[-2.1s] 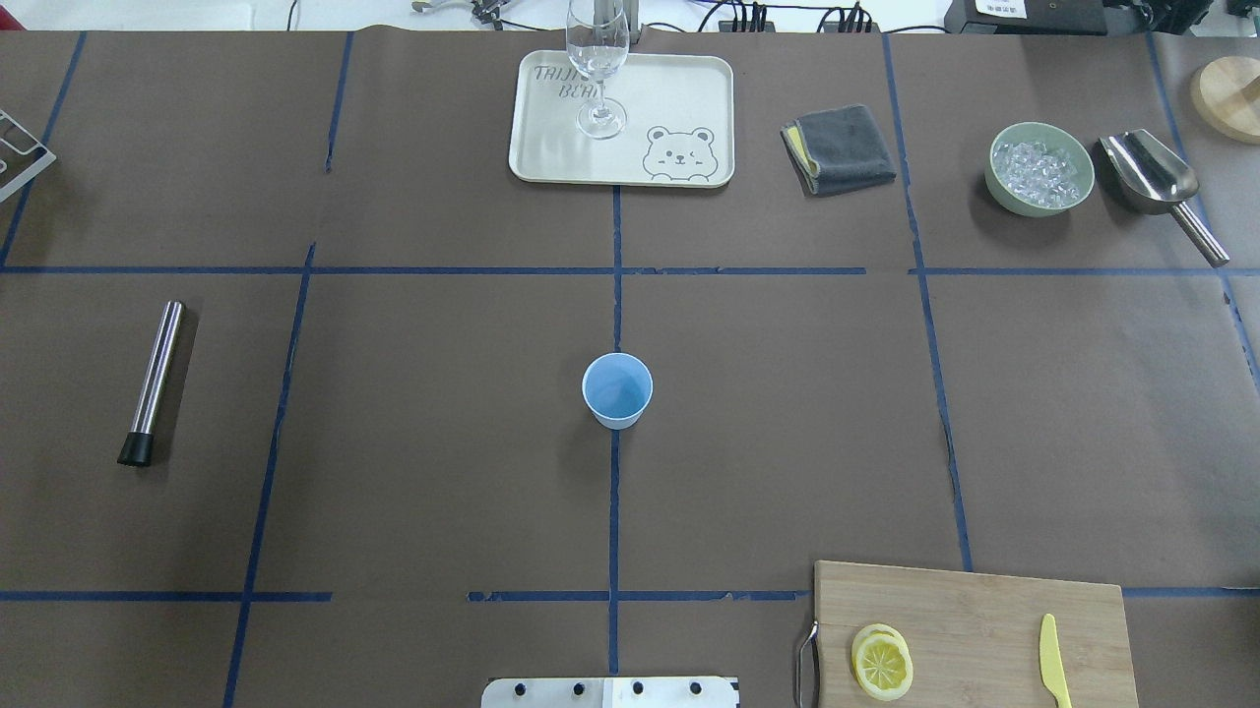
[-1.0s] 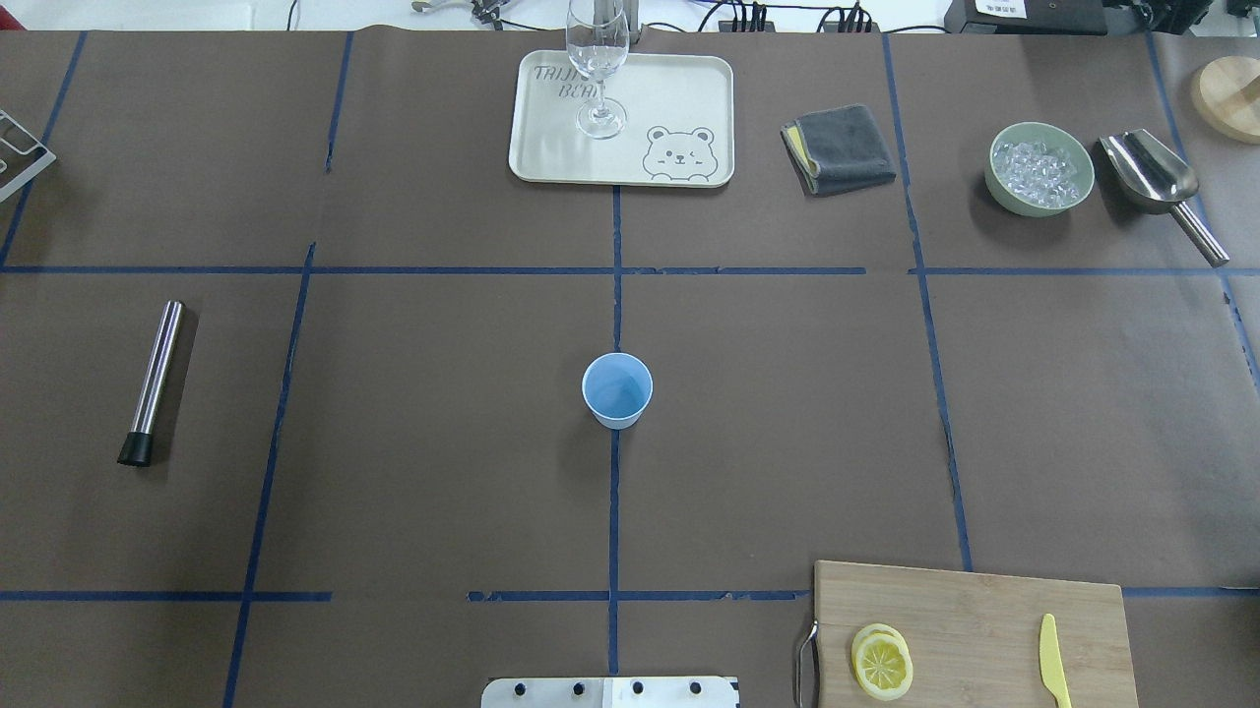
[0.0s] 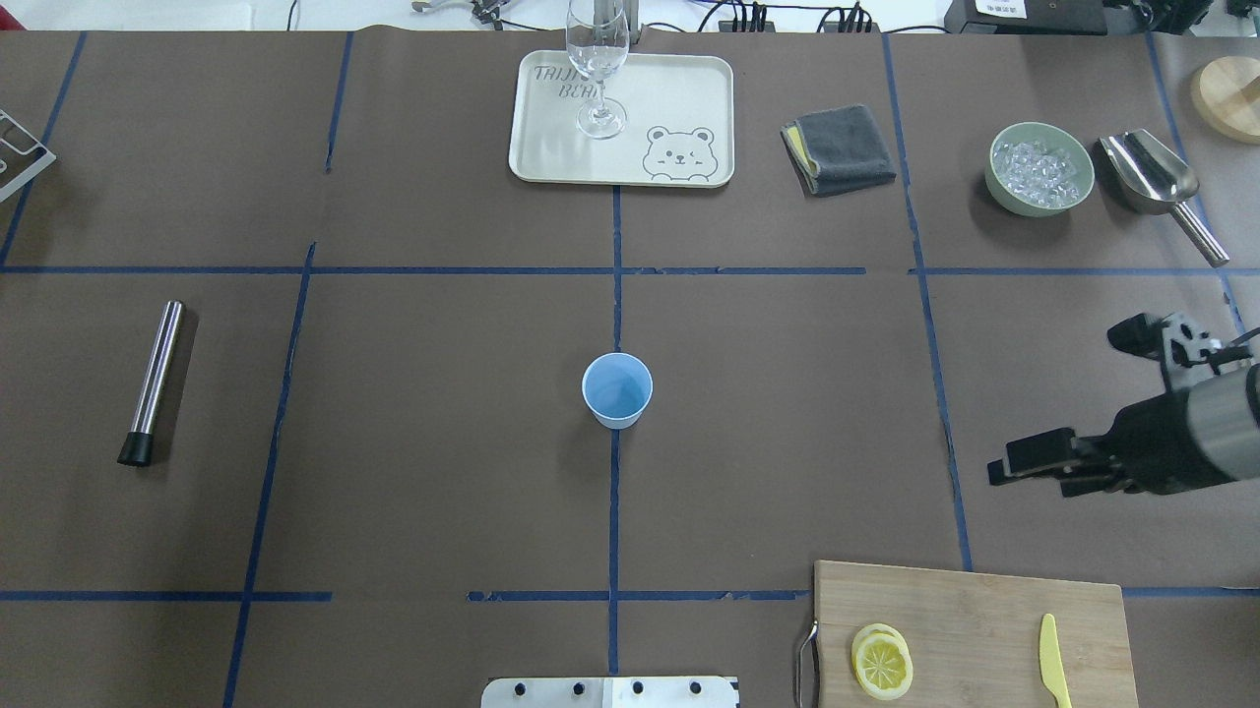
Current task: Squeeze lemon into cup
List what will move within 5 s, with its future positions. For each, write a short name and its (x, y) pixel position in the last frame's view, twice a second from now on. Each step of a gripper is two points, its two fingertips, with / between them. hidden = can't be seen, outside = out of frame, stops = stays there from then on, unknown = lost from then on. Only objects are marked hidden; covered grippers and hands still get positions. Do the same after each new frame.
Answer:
lemon slice: (884, 665) (884, 665) (884, 665) (884, 665) (884, 665) (884, 665) (883, 664) (881, 660) (881, 648) (882, 629) (853, 590)
robot's right gripper: (995, 473)/(1062, 484) (884, 606)/(959, 617) (854, 639)/(937, 648) (841, 637)/(926, 647) (842, 650)/(926, 659) (847, 659)/(928, 667) (856, 661)/(911, 667) (857, 660)/(900, 665) (866, 658)/(901, 662) (862, 635)/(900, 640) (833, 591)/(872, 598)

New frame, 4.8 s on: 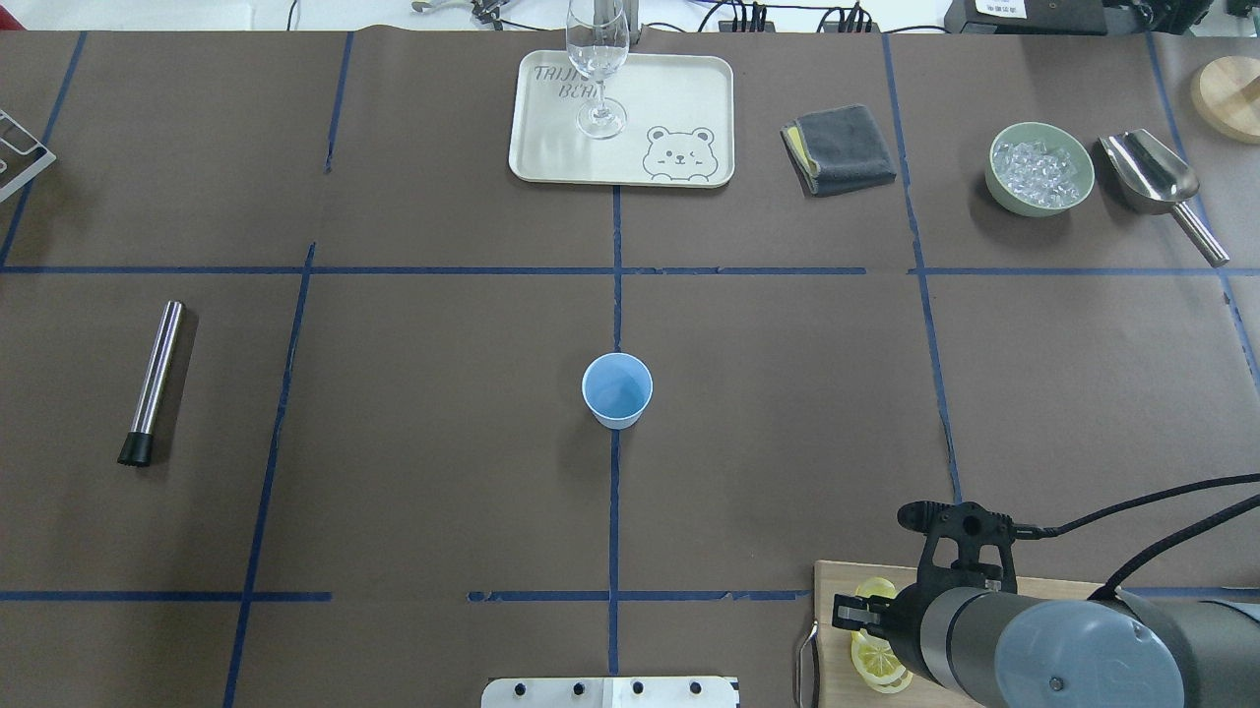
lemon slice: (876, 612) (822, 559) (721, 473) (621, 382) (604, 373) (611, 378) (614, 383) (617, 391) stops
robot's left gripper: outside outside outside outside outside outside outside outside outside outside/(69, 316) (81, 331)/(151, 334)
robot's right gripper: (850, 608)/(889, 615) (800, 557)/(837, 566) (704, 466)/(742, 478) (608, 373)/(645, 388) (583, 358)/(620, 374) (593, 365)/(632, 381) (594, 365)/(641, 385) (589, 363)/(648, 388) (673, 364)/(753, 390) (886, 360)/(973, 369) (971, 362)/(1060, 361)

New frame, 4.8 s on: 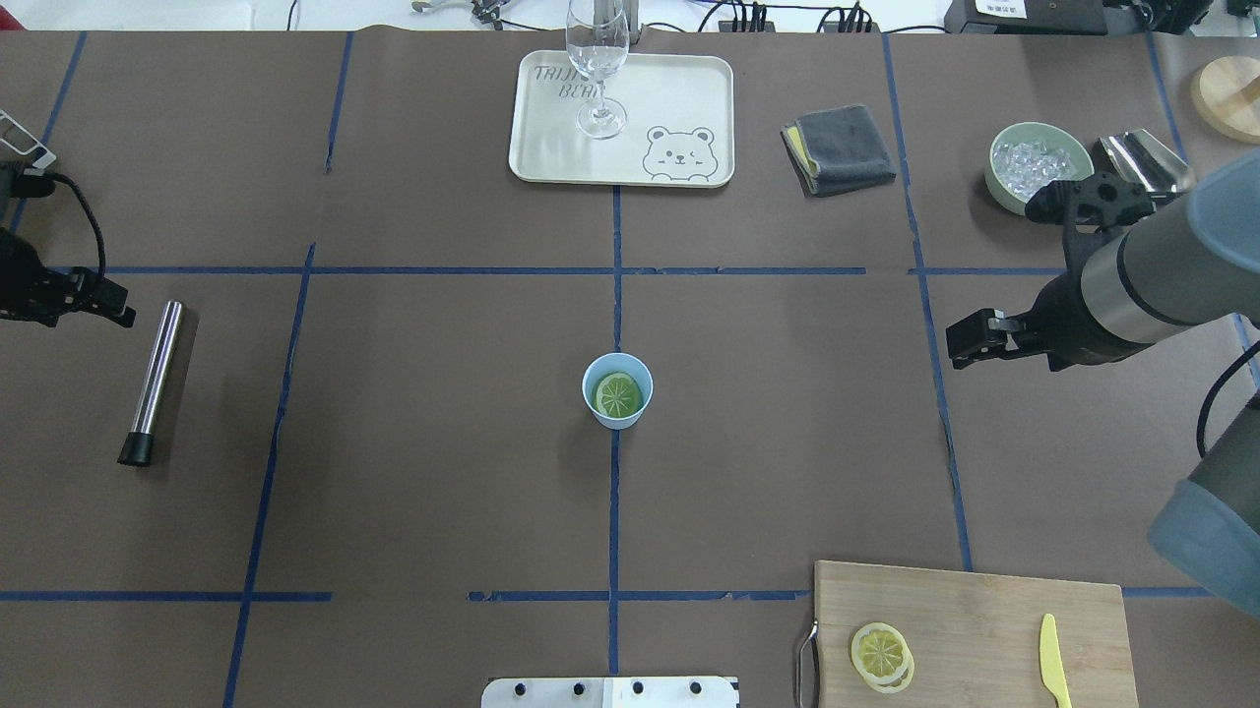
steel muddler with black tip: (154, 384) (154, 384) (154, 384) (157, 380) (230, 366) (388, 343) (523, 311) (604, 270) (613, 273) (612, 303) (618, 328)
robot's left gripper: (59, 321)/(130, 323) (105, 338)/(174, 341) (136, 340)/(199, 346) (161, 346)/(182, 348) (196, 315)/(218, 317) (403, 301)/(425, 308) (533, 266)/(559, 269) (615, 204)/(641, 210) (596, 225)/(623, 233) (600, 262)/(626, 269) (609, 295)/(634, 303)

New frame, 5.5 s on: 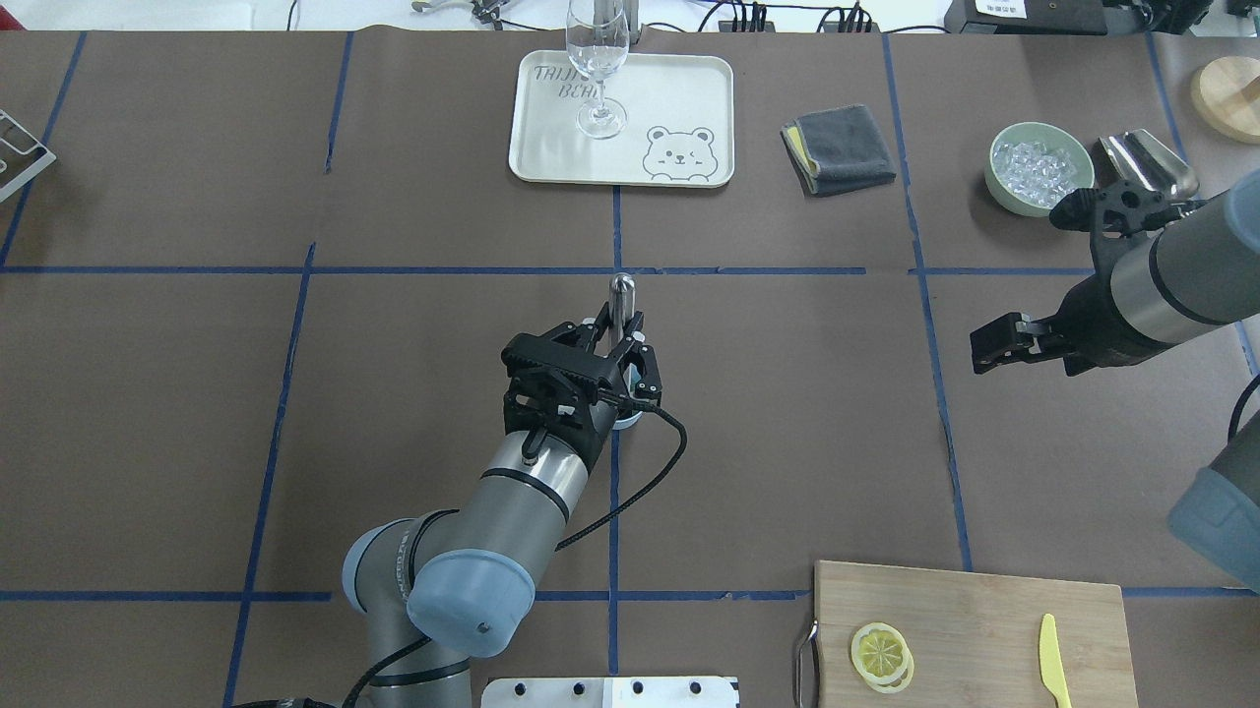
steel muddler with black tip: (620, 340) (610, 310) (599, 279) (589, 248) (440, 279) (287, 331) (185, 353) (156, 378) (137, 396) stops
robot's left gripper: (614, 309)/(638, 317) (624, 300)/(649, 308) (630, 224)/(659, 236) (589, 198)/(614, 210) (439, 232)/(463, 239) (293, 277)/(317, 282) (178, 318)/(200, 321) (140, 346)/(163, 347) (143, 358)/(165, 359) stops
robot's right gripper: (978, 365)/(1063, 367) (977, 366)/(1062, 367) (976, 365)/(1061, 366) (978, 367)/(1063, 368) (978, 367)/(1063, 369) (978, 367)/(1062, 369) (988, 361)/(1073, 363) (1065, 314)/(1153, 327) (1138, 281)/(1224, 294) stops

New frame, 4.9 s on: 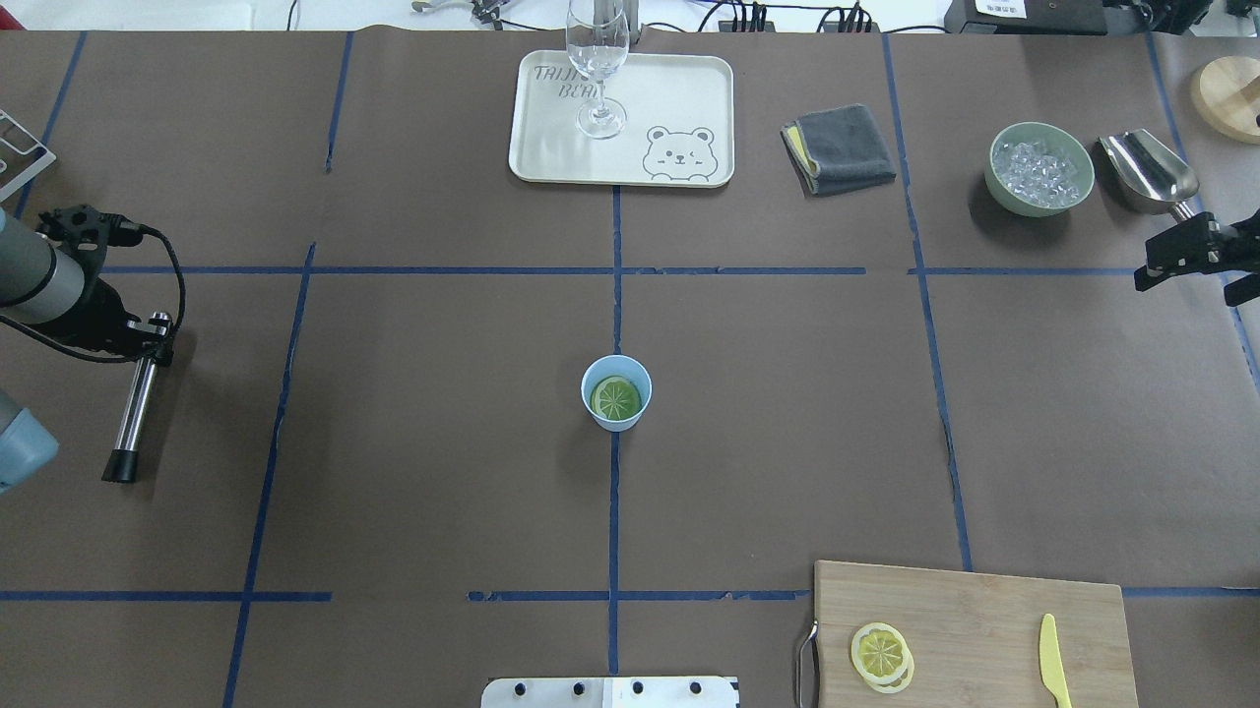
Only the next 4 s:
robot's left gripper: (145, 359)/(168, 361) (111, 348)/(177, 354) outside/(27, 304) outside outside outside outside outside outside
robot's right gripper: (1140, 284)/(1225, 297) (1141, 283)/(1225, 296) (1208, 258)/outside outside outside outside outside outside outside

